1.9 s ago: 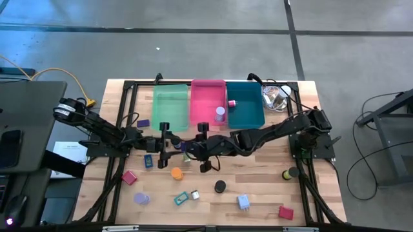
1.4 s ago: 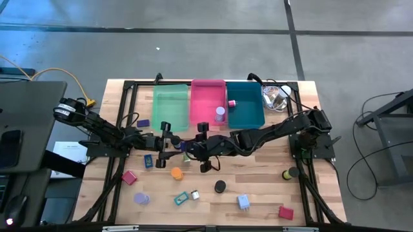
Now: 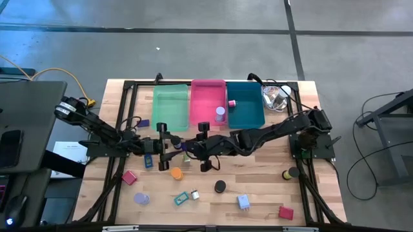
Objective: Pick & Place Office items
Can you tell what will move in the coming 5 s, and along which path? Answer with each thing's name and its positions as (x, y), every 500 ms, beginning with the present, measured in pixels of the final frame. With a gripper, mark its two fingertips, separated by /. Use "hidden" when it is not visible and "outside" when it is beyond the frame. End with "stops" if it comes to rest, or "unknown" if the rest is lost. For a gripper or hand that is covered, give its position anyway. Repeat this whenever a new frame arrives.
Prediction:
robot's left gripper: (182, 140)/(183, 151) (181, 142)/(183, 153) (179, 137)/(181, 148) (179, 137)/(182, 153) (182, 140)/(185, 155) (185, 139)/(186, 154) (185, 142)/(186, 151) (185, 142)/(186, 150) (185, 142)/(186, 149) (185, 139)/(186, 146) (178, 115)/(181, 121)
robot's right gripper: (187, 149)/(186, 143) (187, 149)/(187, 143) (187, 149)/(187, 143) (187, 149)/(187, 143) (186, 149)/(186, 143) (186, 149)/(186, 143) (186, 149)/(186, 143) (187, 150)/(186, 144) (188, 151)/(189, 135) (198, 149)/(202, 131) (210, 149)/(216, 133)

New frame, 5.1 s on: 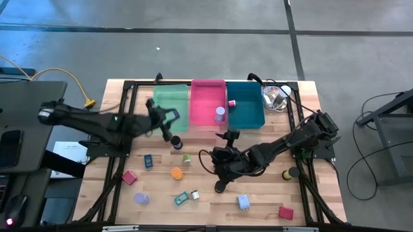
robot's left gripper: (175, 107)/(178, 113) (167, 94)/(170, 98) (165, 99)/(169, 103) (165, 98)/(170, 102) (167, 101)/(170, 107) (170, 131)/(168, 139) (176, 138)/(174, 146) (177, 138)/(175, 146) (176, 139)/(174, 147) (176, 137)/(174, 149) (177, 134)/(175, 148)
robot's right gripper: (211, 151)/(216, 135) (211, 153)/(217, 137) (212, 156)/(217, 140) stops

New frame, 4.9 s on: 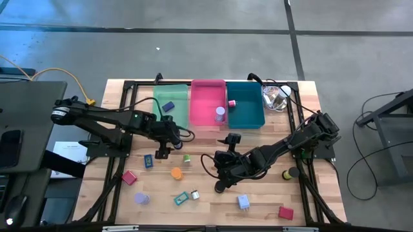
dark blue bottle with black cap: (176, 142) (176, 142) (176, 142) (176, 142) (176, 142) (176, 142) (176, 142) (177, 142) (183, 128) (194, 106) hidden
robot's left gripper: (177, 134)/(175, 148) (176, 135)/(173, 149) (177, 134)/(175, 148) (177, 131)/(176, 144) (177, 133)/(176, 146) (178, 135)/(177, 148) (179, 136)/(178, 148) (180, 137)/(179, 146) (186, 127)/(185, 136) (193, 97)/(194, 105) (196, 88)/(198, 95)

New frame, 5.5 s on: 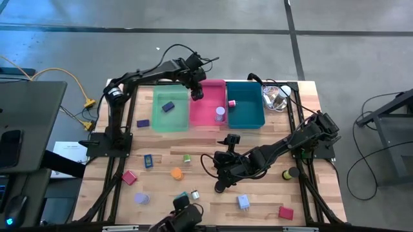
robot's left gripper: (198, 85)/(200, 91) (197, 83)/(200, 89) (197, 83)/(201, 90) (198, 80)/(202, 87) (196, 79)/(200, 88) (181, 98)/(184, 107) (179, 102)/(182, 111) (180, 104)/(182, 114) (179, 104)/(182, 114) (180, 107)/(183, 116) (181, 108)/(183, 118)
robot's right gripper: (214, 160)/(218, 143) (214, 159)/(218, 142) (214, 160)/(218, 143) (214, 160)/(218, 143) (217, 163)/(220, 146) (231, 172)/(238, 155) (233, 201)/(240, 185) (237, 197)/(249, 186) (237, 204)/(249, 195) stops

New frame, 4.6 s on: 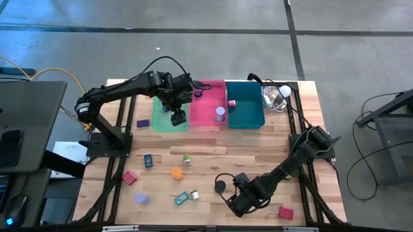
robot's left gripper: (180, 107)/(183, 117) (181, 108)/(183, 118) (181, 108)/(183, 118) (181, 108)/(183, 118) (181, 108)/(183, 118) (176, 111)/(178, 120) (169, 119)/(171, 128) (175, 121)/(177, 130) (180, 134)/(181, 144) (183, 143)/(183, 154) (182, 145)/(183, 156)
robot's right gripper: (237, 201)/(249, 194) (236, 202)/(247, 195) (241, 202)/(248, 197) (237, 198)/(244, 193) (238, 180)/(245, 174) (241, 129)/(247, 123) (240, 95)/(246, 91) (239, 100)/(244, 96) (240, 101)/(246, 98) (242, 100)/(250, 97) (238, 96)/(249, 91)

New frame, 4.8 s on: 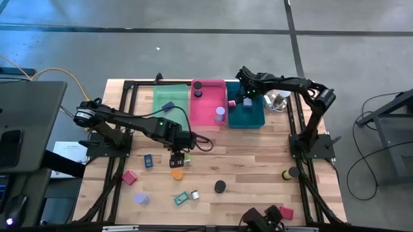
robot's left gripper: (182, 145)/(183, 156) (180, 143)/(181, 154) (173, 140)/(174, 151) (162, 149)/(162, 161) (155, 159)/(155, 172) (152, 154)/(146, 165) (151, 144)/(149, 155) (145, 126)/(145, 138) (138, 107)/(141, 118) (137, 101)/(141, 110) (140, 101)/(144, 111)
robot's right gripper: (238, 99)/(251, 94) (237, 89)/(248, 84) (228, 105)/(235, 95) (222, 132)/(226, 115) (218, 140)/(222, 123) (214, 142)/(219, 125) (213, 142)/(217, 125) (213, 143)/(217, 127) stops

